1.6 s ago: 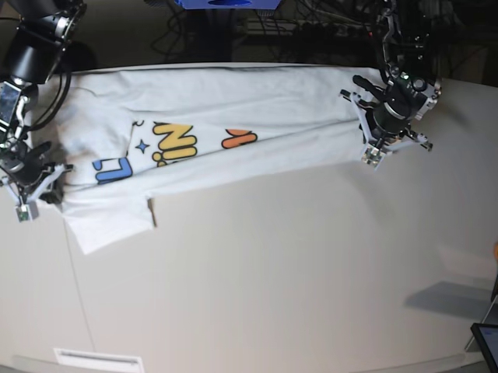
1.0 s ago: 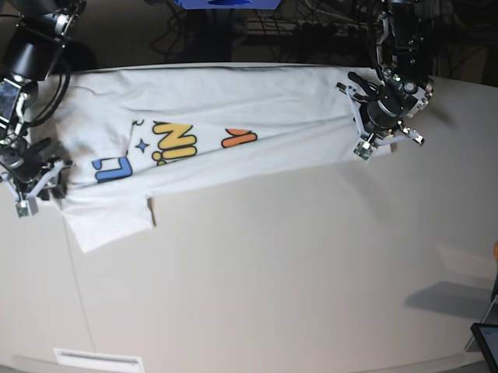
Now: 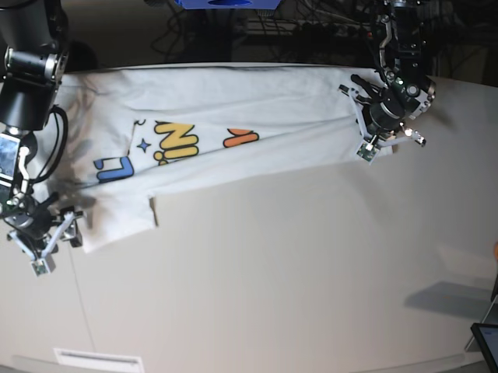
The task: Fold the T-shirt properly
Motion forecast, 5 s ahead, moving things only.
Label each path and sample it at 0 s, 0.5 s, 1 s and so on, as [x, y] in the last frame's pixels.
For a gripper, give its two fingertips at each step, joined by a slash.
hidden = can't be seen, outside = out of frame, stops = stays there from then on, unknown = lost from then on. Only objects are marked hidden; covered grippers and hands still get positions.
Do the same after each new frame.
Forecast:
white printed T-shirt: [195, 134] [195, 134] [195, 134] [195, 134] [195, 134] [195, 133] [195, 131] [197, 129] [201, 124] [201, 121] [202, 119]
robot's left gripper: [366, 128]/[365, 127] [366, 128]/[365, 127] [366, 128]/[365, 127] [366, 128]/[365, 127] [366, 128]/[365, 127] [366, 128]/[365, 127] [366, 128]/[365, 127] [367, 128]/[366, 127] [386, 125]/[385, 124] [382, 125]/[381, 124] [376, 123]/[375, 122]
robot's right gripper: [76, 246]/[56, 250] [86, 241]/[62, 246] [96, 242]/[72, 248] [96, 244]/[72, 247] [100, 245]/[92, 247] [96, 245]/[95, 245] [91, 236]/[89, 237] [71, 220]/[70, 221] [67, 199]/[65, 199] [65, 191]/[64, 192] [56, 181]/[55, 182]

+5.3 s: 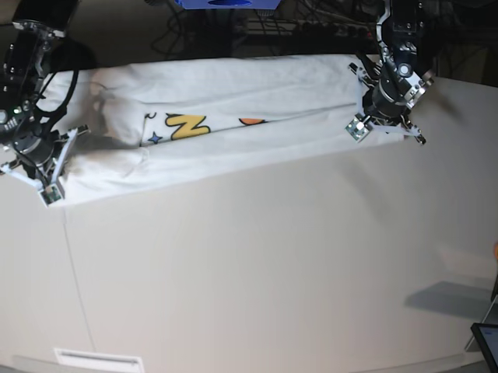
white printed T-shirt: [202, 118] [202, 117] [206, 114] [210, 111] [210, 111] [211, 112] [219, 133] [223, 161] [204, 171] [187, 174] [172, 172]
robot's left gripper: [375, 118]/[374, 117] [383, 119]/[382, 118] [388, 112]/[388, 111] [399, 113]/[397, 110] [402, 124]/[391, 107] [386, 106]/[373, 90] [390, 124]/[379, 108] [359, 168]/[351, 151] [335, 187]/[329, 168] [317, 185]/[310, 167] [318, 190]/[311, 172]
robot's right gripper: [57, 173]/[56, 174] [57, 149]/[55, 149] [67, 136]/[58, 139] [64, 135]/[51, 137] [98, 150]/[81, 158] [101, 150]/[85, 158] [111, 162]/[95, 169] [100, 184]/[86, 189] [65, 195]/[50, 195] [53, 195]/[38, 193] [39, 191]/[24, 190]

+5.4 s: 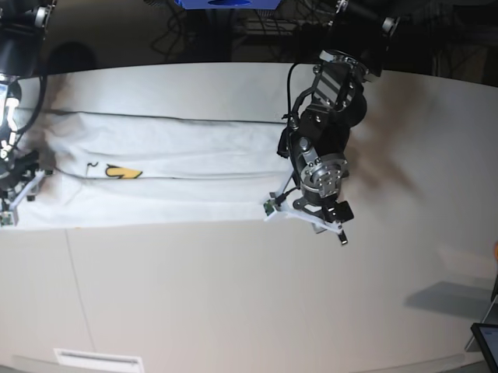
robot's left gripper: [330, 217]/[322, 198] [349, 177]/[338, 166] [397, 176]/[396, 176] [411, 163]/[410, 163] [418, 161]/[408, 156] [400, 150]/[376, 143] [411, 166]/[382, 162] [371, 164]/[344, 159] [359, 169]/[336, 169] [338, 172]/[314, 170] [343, 180]/[321, 186]
robot's right gripper: [31, 197]/[16, 197] [51, 206]/[34, 210] [57, 204]/[56, 204] [42, 178]/[36, 177] [61, 165]/[44, 164] stops

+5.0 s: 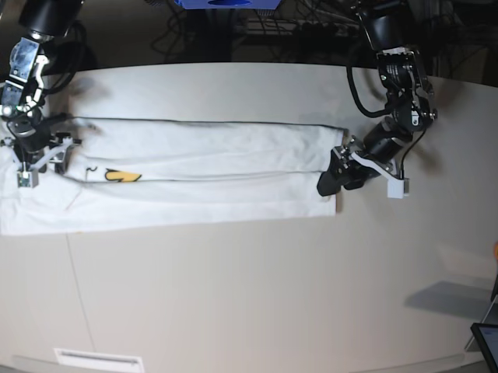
robot's left gripper: [342, 180]/[320, 185] [358, 167]/[332, 171] [404, 176]/[375, 186] [385, 168]/[348, 170] [356, 171]/[323, 169] [352, 164]/[322, 165] [331, 172]/[301, 173] [326, 172]/[297, 174] [314, 169]/[310, 170] [325, 168]/[323, 168] [304, 179]/[301, 178]

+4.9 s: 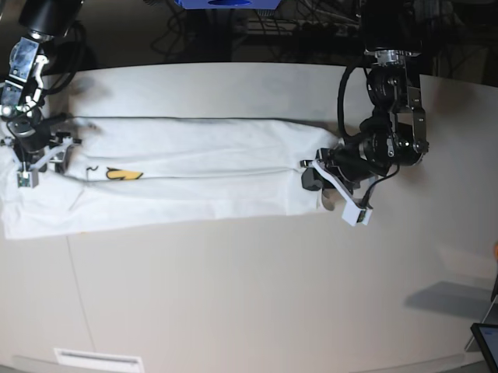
white printed T-shirt: [161, 172] [153, 173] [130, 175] [120, 175] [118, 175] [118, 175] [117, 175] [117, 175] [118, 174] [118, 173] [124, 173]
robot's left gripper: [305, 178]/[303, 177] [278, 177]/[275, 176] [219, 186]/[216, 185] [170, 189]/[168, 188] [151, 188]/[149, 187] [153, 199]/[150, 198] [145, 190]/[133, 183] [139, 224]/[125, 213] [175, 185]/[175, 185] [183, 184]/[183, 184] [199, 183]/[199, 183]
robot's right gripper: [63, 166]/[46, 165] [71, 170]/[54, 169] [71, 169]/[55, 169] [72, 169]/[55, 168] [72, 169]/[55, 168] [72, 168]/[56, 168] [72, 168]/[56, 168] [72, 168]/[56, 167] [74, 168]/[57, 168] [74, 168]/[57, 167] [67, 183]/[48, 185]

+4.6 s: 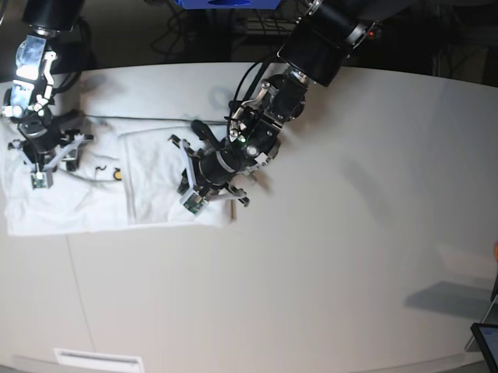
white printed T-shirt: [117, 173] [125, 173] [149, 176] [173, 178] [197, 181] [194, 177] [192, 173] [199, 169] stops
robot's left gripper: [185, 182]/[185, 182] [205, 183]/[205, 183] [281, 185]/[281, 185] [285, 199]/[285, 198] [282, 203]/[282, 203] [180, 195]/[180, 195] [168, 168]/[168, 168] [179, 161]/[179, 161] [249, 210]/[249, 210] [283, 155]/[283, 155] [280, 139]/[279, 139]
robot's right gripper: [74, 167]/[57, 167] [66, 183]/[47, 185] [41, 170]/[14, 173] [45, 175]/[18, 178] [46, 190]/[19, 191] [48, 175]/[21, 176] [43, 170]/[17, 171] [45, 174]/[18, 175] [46, 172]/[19, 173] [46, 168]/[19, 170] [46, 167]/[20, 168]

